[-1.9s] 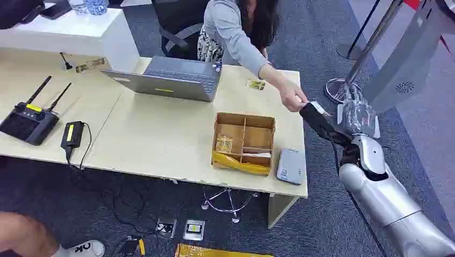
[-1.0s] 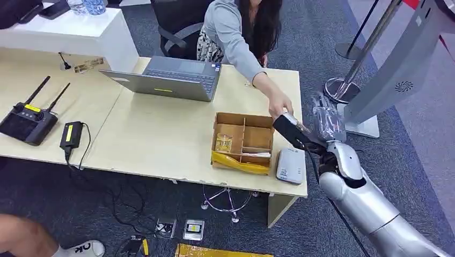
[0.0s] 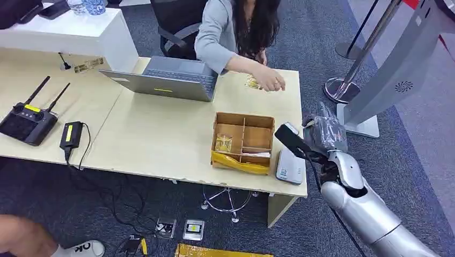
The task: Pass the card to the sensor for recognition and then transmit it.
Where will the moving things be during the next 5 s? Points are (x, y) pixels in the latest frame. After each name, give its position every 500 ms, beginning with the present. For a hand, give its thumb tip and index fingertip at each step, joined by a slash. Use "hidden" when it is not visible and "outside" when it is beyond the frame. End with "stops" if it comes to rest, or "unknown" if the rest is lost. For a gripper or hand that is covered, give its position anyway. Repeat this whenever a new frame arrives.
gold and white card: (304, 126) (304, 141) (303, 153) (306, 157) (312, 158) (323, 122) (299, 103) (272, 107) (256, 105) (256, 97) (257, 88)
yellow patterned card: (255, 84) (254, 94) (257, 136) (257, 146) (255, 154) stops
smartphone: hidden (250, 63) hidden hidden hidden (252, 62) (254, 59) (257, 61) (257, 60) (252, 53) (248, 46)
five-fingered robot hand: (306, 128)/(310, 119) (307, 143)/(311, 136) (306, 155)/(310, 148) (308, 158)/(313, 151) (314, 159)/(318, 152) (325, 125)/(329, 118) (302, 106)/(306, 99) (274, 110)/(279, 102) (259, 118)/(264, 106) (262, 136)/(270, 111) (265, 153)/(275, 116)
human hand (as seen in the image) on the left: (279, 86)/(284, 89) (246, 93)/(253, 96) (250, 126)/(259, 129) (251, 134)/(262, 139) (258, 123)/(269, 128) (258, 51)/(265, 57) (285, 82)/(286, 97) (265, 95)/(262, 104) (251, 95)/(247, 100) (246, 73)/(243, 79) (242, 52)/(240, 59)
human hand (as seen in the image) on the right: (261, 56)/(264, 65) (257, 58)/(260, 66) (259, 60)/(262, 67) (261, 61)/(263, 67) (261, 60)/(263, 67) (254, 54)/(260, 64) (256, 52)/(262, 61) (258, 54)/(265, 63) (258, 53)/(265, 61) (253, 47)/(260, 53) (249, 40)/(255, 45)

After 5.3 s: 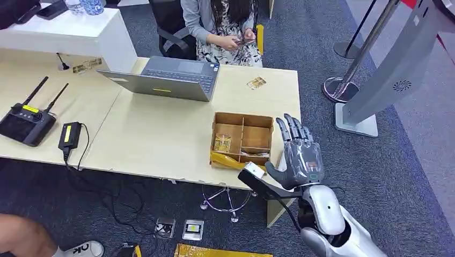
five-fingered robot hand: (267, 164)/(278, 119) (261, 174)/(273, 129) (255, 175)/(266, 132) (250, 171)/(257, 130) (246, 171)/(249, 131) (243, 173)/(244, 133) (240, 176)/(240, 136) (237, 172)/(239, 133) (239, 169)/(240, 132) (242, 159)/(244, 131) (243, 152)/(245, 133)

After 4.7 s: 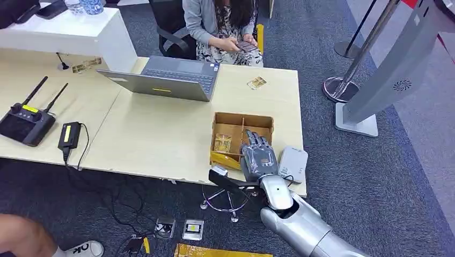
smartphone: (247, 46) (244, 43) (244, 42) (243, 42) (243, 41) (243, 41) (244, 42) (244, 44) (245, 41) (246, 37) (246, 34)
five-fingered robot hand: (242, 153)/(247, 131) (243, 152)/(245, 135) (243, 155)/(247, 131) (242, 159)/(249, 128) (242, 163)/(251, 124) (243, 163)/(252, 124) (245, 163)/(254, 125) (248, 163)/(258, 126) (251, 158)/(261, 126) (255, 152)/(264, 126) (258, 147)/(266, 125)
human hand (as seen in the image) on the left: (237, 41)/(239, 49) (235, 37)/(237, 45) (235, 36)/(237, 45) (235, 36)/(237, 45) (235, 35)/(237, 45) (235, 35)/(237, 45) (236, 35)/(237, 45) (236, 37)/(238, 46) (237, 35)/(238, 44) (239, 33)/(239, 40) (240, 31)/(239, 38)
human hand (as seen in the image) on the right: (246, 41)/(256, 46) (244, 36)/(254, 42) (244, 36)/(254, 41) (244, 35)/(253, 40) (244, 35)/(253, 40) (244, 35)/(253, 40) (245, 35)/(254, 40) (245, 37)/(255, 43) (244, 34)/(254, 40) (244, 31)/(253, 36) (243, 29)/(252, 33)

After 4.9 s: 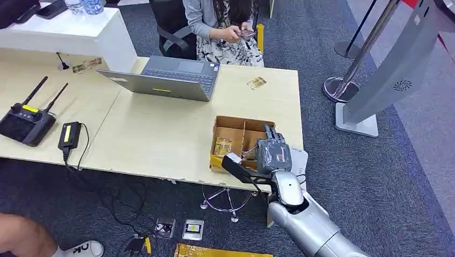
yellow patterned card: (251, 150) hidden hidden hidden hidden hidden (250, 160) stops
smartphone: (246, 34) (245, 35) (243, 37) (242, 38) (240, 39) (238, 40) (237, 41) (237, 39) stops
five-fingered robot hand: (257, 147)/(266, 126) (260, 146)/(268, 119) (262, 144)/(270, 111) (264, 145)/(272, 105) (266, 150)/(276, 105) (268, 156)/(281, 106) (264, 162)/(278, 111) (253, 169)/(266, 122) (243, 175)/(254, 133) (239, 178)/(250, 137) (239, 178)/(250, 138)
human hand (as seen in the image) on the left: (240, 31)/(239, 38) (239, 32)/(238, 39) (238, 33)/(237, 41) (237, 34)/(236, 42) (234, 34)/(234, 43) (231, 35)/(232, 44) (229, 35)/(230, 44) (229, 34)/(231, 43) stops

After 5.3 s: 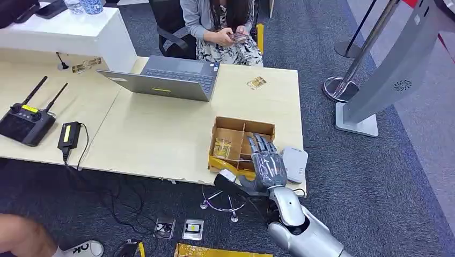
yellow patterned card: (250, 160) (250, 160) (250, 160) (250, 160) (249, 160) (248, 161) (246, 159) (243, 147) (236, 130) (232, 104) hidden
smartphone: (239, 37) (237, 37) (237, 37) (238, 37) (238, 37) (238, 36) (238, 36) (239, 37) (246, 41) (264, 47) (265, 42)
five-fingered robot hand: (240, 177)/(250, 138) (240, 179)/(248, 139) (240, 180)/(247, 141) (241, 180)/(247, 142) (243, 173)/(249, 146) (245, 166)/(250, 150) (247, 158)/(251, 151) (244, 144)/(247, 137) (240, 127)/(243, 120) (236, 104)/(239, 92) (226, 111)/(234, 83)
human hand (as seen in the image) on the left: (232, 32)/(233, 40) (229, 31)/(232, 40) (229, 33)/(231, 40) (228, 33)/(230, 40) (229, 32)/(231, 40) (229, 32)/(231, 40) (229, 31)/(232, 40) (229, 32)/(232, 41) (231, 41)/(237, 55) (229, 67)/(239, 89) (233, 69)/(237, 85)
human hand (as seen in the image) on the right: (238, 31)/(247, 35) (238, 31)/(247, 35) (237, 31)/(247, 35) (236, 30)/(246, 35) (236, 30)/(246, 35) (237, 30)/(247, 35) (238, 30)/(247, 35) (239, 31)/(248, 36) (246, 35)/(256, 40) (257, 40)/(272, 45) (257, 36)/(272, 39)

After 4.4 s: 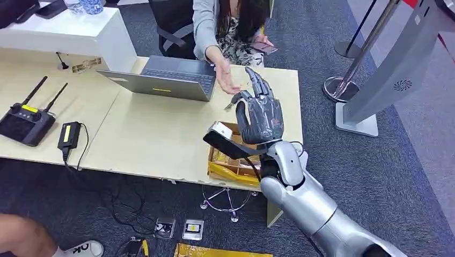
yellow patterned card: (232, 104) hidden hidden (242, 88) (246, 91) stops
smartphone: (264, 48) (265, 43) (266, 38) (258, 30) (249, 27) (246, 26) (245, 27) stops
five-fingered robot hand: (238, 102)/(240, 94) (228, 110)/(235, 85) (217, 118)/(230, 75) (251, 108)/(267, 66) (355, 125)/(372, 105) (395, 183)/(410, 169) outside outside outside outside outside
human hand (as seen in the image) on the left: (228, 67)/(239, 89) (232, 69)/(237, 86) (236, 71)/(236, 82) (241, 65)/(242, 73) (241, 24)/(243, 33) (238, 24)/(239, 32) (237, 25)/(237, 32) stops
human hand (as seen in the image) on the right: (257, 40)/(272, 46) (257, 37)/(272, 41) (257, 33)/(273, 35) (250, 27)/(265, 28) (243, 22)/(255, 25) (241, 21)/(251, 24) stops

